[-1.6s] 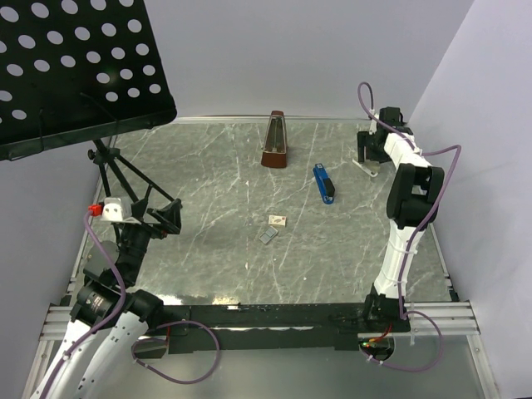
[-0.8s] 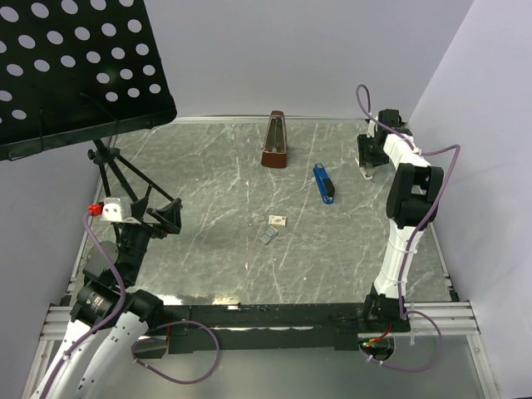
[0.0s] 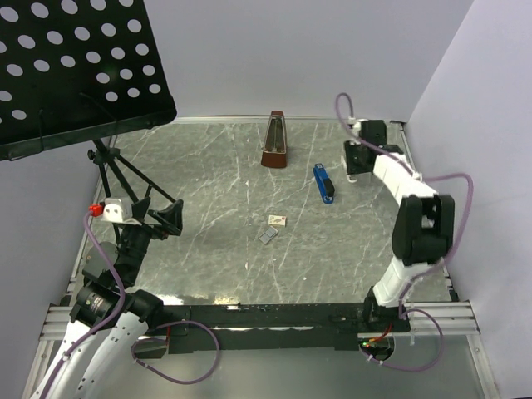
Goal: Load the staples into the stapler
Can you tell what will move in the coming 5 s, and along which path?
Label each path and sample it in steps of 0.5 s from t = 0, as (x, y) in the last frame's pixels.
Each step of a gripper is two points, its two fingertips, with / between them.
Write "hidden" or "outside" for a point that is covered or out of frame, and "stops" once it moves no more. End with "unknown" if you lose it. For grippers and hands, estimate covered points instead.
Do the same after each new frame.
beige and white stapler: (350, 169) (292, 217) (245, 257) (245, 258) (245, 258) hidden hidden hidden hidden (266, 230) (265, 226)
robot's left gripper: (150, 197)/(180, 199) (156, 196)/(186, 200) (169, 195)/(198, 204) (180, 196)/(207, 207) (218, 210)/(236, 233) (250, 236)/(253, 266) (255, 253)/(254, 274) (257, 257)/(256, 270) (262, 248)/(262, 256) (270, 230)/(274, 238) (273, 219)/(277, 227)
robot's right gripper: (348, 170)/(355, 168) (279, 213)/(285, 207) (250, 262)/(252, 254) (248, 264)/(257, 241) (283, 234)/(303, 215) (294, 227)/(316, 211) (294, 227)/(317, 212) (293, 228)/(316, 213) (291, 228)/(313, 213) (285, 211)/(305, 201) (277, 216)/(292, 213)

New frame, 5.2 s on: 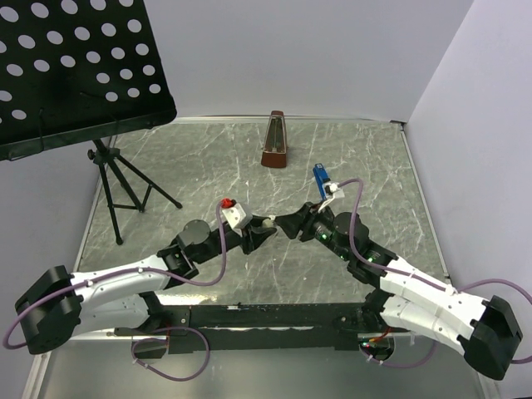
beige and white stapler: (265, 224) (271, 226) (270, 232) (268, 233) (270, 235) (269, 242) (271, 247) (274, 252) (276, 253) (262, 253) (237, 251)
robot's left gripper: (271, 221)/(276, 228) (256, 219)/(261, 227) (244, 236)/(248, 243) (240, 232)/(245, 237) (245, 224)/(251, 229) (255, 232)/(259, 240) (259, 239)/(262, 248) (260, 240)/(263, 248) (258, 239)/(261, 248) (210, 203)/(234, 225) (167, 197)/(198, 207)
robot's right gripper: (277, 217)/(287, 215) (293, 209)/(293, 209) (305, 214)/(305, 214) (299, 219)/(299, 219) (305, 210)/(316, 207) (281, 246)/(288, 226) (274, 254)/(275, 238) (272, 258)/(272, 248) (270, 254)/(270, 254) (256, 249)/(256, 249) (231, 249)/(231, 249)

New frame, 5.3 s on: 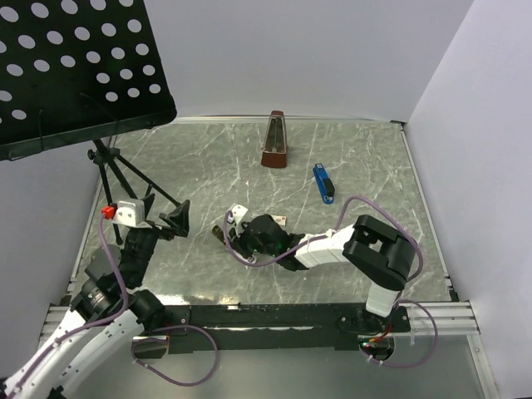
robot's right gripper: (228, 242)/(228, 242) (227, 242)/(229, 240) (229, 238)/(241, 226) (253, 228)/(270, 217) (264, 238)/(274, 230) (265, 237)/(272, 231) (266, 235)/(271, 231) (265, 235)/(268, 233) (259, 238)/(263, 235) stops

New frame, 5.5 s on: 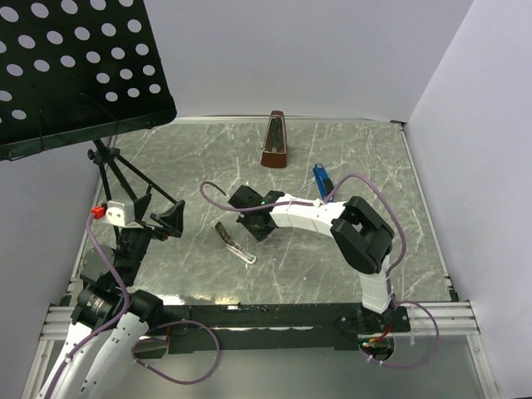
robot's right gripper: (262, 235)/(262, 235) (261, 231)/(263, 229) (265, 234)/(268, 231) (265, 234)/(271, 230) (266, 232)/(269, 230) (269, 228)/(273, 225) (268, 227)/(274, 223) (269, 231)/(272, 229) (268, 230)/(272, 227) (270, 229)/(271, 228) (272, 226)/(273, 226)

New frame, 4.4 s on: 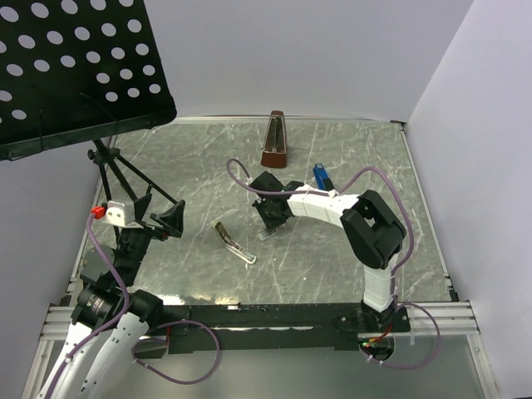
robot's left gripper: (151, 194)/(182, 200) (152, 194)/(183, 200) (184, 194)/(210, 211) (230, 218)/(242, 251) (247, 223)/(255, 252) (253, 221)/(261, 244) (257, 227)/(261, 241) (258, 230)/(260, 239) (261, 231)/(264, 239) (280, 237)/(284, 243) (289, 250)/(294, 255)
robot's right gripper: (270, 229)/(271, 228) (273, 229)/(274, 229) (263, 223)/(264, 223) (256, 229)/(257, 229) (256, 232)/(257, 231) (255, 233)/(255, 232) (255, 232)/(255, 232) (254, 232)/(256, 231) (270, 224)/(282, 218) (314, 216)/(338, 219) (320, 219)/(346, 223)

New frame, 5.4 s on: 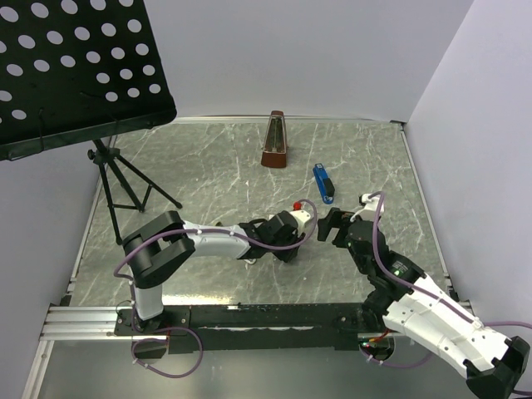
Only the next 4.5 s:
robot's left gripper: (291, 250)/(296, 255) (289, 249)/(299, 258) (269, 213)/(292, 226) (203, 203)/(230, 203) (169, 199)/(199, 199) (161, 198)/(192, 198) stops
robot's right gripper: (319, 221)/(346, 224) (321, 221)/(347, 223) (318, 219)/(346, 219) (296, 233)/(320, 226) (287, 252)/(298, 245) (287, 255)/(294, 250) stops

